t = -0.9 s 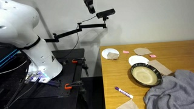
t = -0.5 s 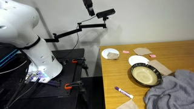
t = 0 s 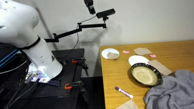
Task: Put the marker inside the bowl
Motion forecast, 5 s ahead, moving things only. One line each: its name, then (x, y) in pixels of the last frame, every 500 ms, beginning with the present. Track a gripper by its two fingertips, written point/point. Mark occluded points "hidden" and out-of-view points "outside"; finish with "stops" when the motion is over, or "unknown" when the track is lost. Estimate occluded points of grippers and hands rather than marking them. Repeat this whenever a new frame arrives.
gripper: (95, 13)/(92, 13) (103, 12)/(102, 9) (114, 24)/(116, 18) (119, 38)/(124, 29) (120, 57)/(129, 47) (122, 74)/(132, 63) (122, 87)/(131, 76) (121, 88)/(130, 79) (120, 88)/(129, 79) (120, 92)/(129, 83) (121, 94)/(129, 85)

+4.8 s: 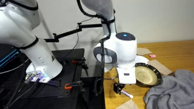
purple and white marker: (124, 93) (124, 93) (124, 93) (125, 92) (126, 91) (132, 80) (138, 69) (142, 65) (143, 69) (145, 71) (144, 77)
gripper: (120, 94)/(129, 85) (121, 95)/(130, 86) (121, 96)/(129, 88) (123, 96)/(127, 91) (126, 93)/(127, 91) (131, 83)/(132, 81) (139, 70)/(139, 68) (143, 67)/(142, 65) (145, 71)/(144, 69) (147, 74)/(146, 72) (147, 74)/(145, 70)

